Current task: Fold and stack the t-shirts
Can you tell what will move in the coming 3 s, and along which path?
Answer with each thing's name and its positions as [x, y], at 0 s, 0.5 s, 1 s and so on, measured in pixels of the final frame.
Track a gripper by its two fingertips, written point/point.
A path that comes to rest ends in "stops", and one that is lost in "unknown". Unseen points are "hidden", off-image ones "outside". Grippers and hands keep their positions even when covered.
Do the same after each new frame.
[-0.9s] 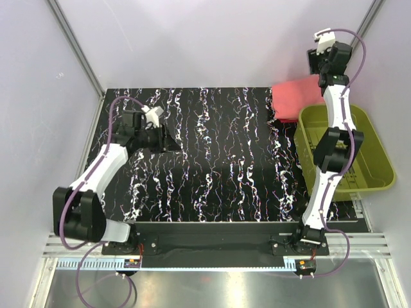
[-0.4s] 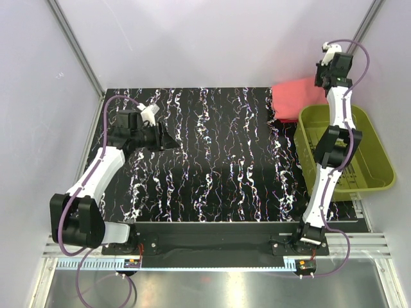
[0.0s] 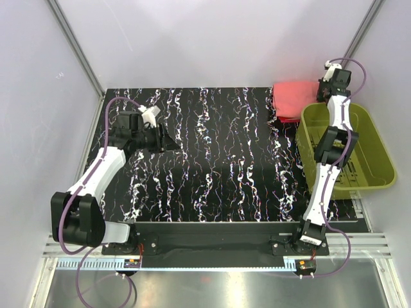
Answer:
robot's left gripper: [174, 148]/[180, 147] [174, 149]/[180, 148] [173, 141]/[180, 140] [163, 112]/[176, 115] [154, 123]/[170, 130] [153, 127]/[169, 134] unknown
robot's right gripper: [319, 95]/[319, 95] [321, 89]/[322, 89] [318, 60]/[318, 60] [261, 105]/[280, 111] [271, 126]/[291, 133] [272, 127]/[291, 135] unknown

